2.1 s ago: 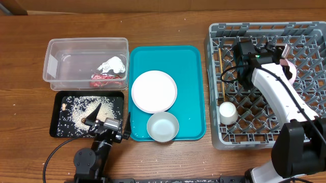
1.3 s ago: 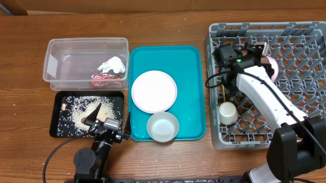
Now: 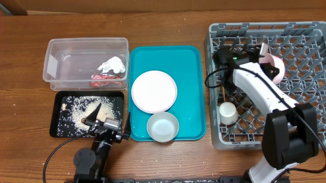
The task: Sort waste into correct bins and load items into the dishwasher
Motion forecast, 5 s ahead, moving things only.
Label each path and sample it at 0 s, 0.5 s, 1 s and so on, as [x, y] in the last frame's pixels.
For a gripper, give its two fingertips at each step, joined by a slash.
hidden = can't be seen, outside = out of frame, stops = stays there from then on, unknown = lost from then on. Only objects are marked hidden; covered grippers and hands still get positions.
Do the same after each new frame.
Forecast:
pink bowl: [272, 69] [277, 70] [271, 72] hidden [247, 82] stops
light grey bowl: [162, 127] [162, 127] [162, 127] [162, 127] [162, 127] [165, 129] [170, 125] [188, 92] [240, 83] [292, 74] [311, 71]
robot's right gripper: [278, 72]/[278, 72] [285, 72]/[285, 72] [271, 71]/[271, 71] [259, 75]/[267, 75] [201, 78]/[217, 80] [175, 129]/[188, 125] [182, 129]/[182, 129] [223, 81]/[223, 81] [312, 73]/[312, 73] [324, 76]/[324, 77] [319, 77]/[319, 77]

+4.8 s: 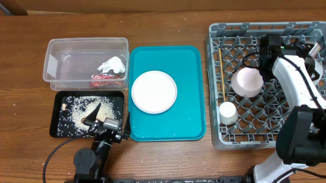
light grey bowl: [312, 71] [306, 69] [302, 66] [302, 67] [291, 67] [279, 68] stops
pinkish white plate: [154, 91] [154, 91] [154, 91] [154, 91] [154, 91] [154, 91] [154, 91] [154, 91] [155, 92] [156, 93] [164, 92]
robot's right gripper: [319, 77]/[319, 77] [316, 77]/[316, 77] [303, 68]/[303, 68] [321, 72]/[321, 72] [303, 69]/[305, 68] [270, 60]/[279, 59] [208, 73]/[224, 70] [170, 95]/[183, 95] [178, 95]/[178, 95] [178, 95]/[180, 95] [180, 97]/[181, 97]

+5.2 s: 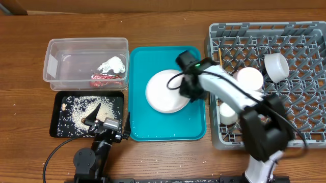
pinkish white plate: [168, 91] [274, 47] [316, 51] [307, 55] [291, 59] [285, 64] hidden [282, 72] stops
robot's right gripper: [195, 93]/[195, 93] [298, 59]/[299, 59] outside [313, 62]/[313, 62] [293, 64]/[298, 64] [277, 63]/[300, 71] [233, 71]/[262, 77] [209, 107]/[239, 100] [248, 93]/[283, 89] [254, 103]/[286, 101] [237, 102]/[265, 98]

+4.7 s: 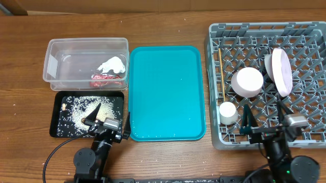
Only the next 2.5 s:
robot's right gripper: [246, 104]/[276, 101] [234, 101]/[261, 96] [230, 104]/[255, 100] stops

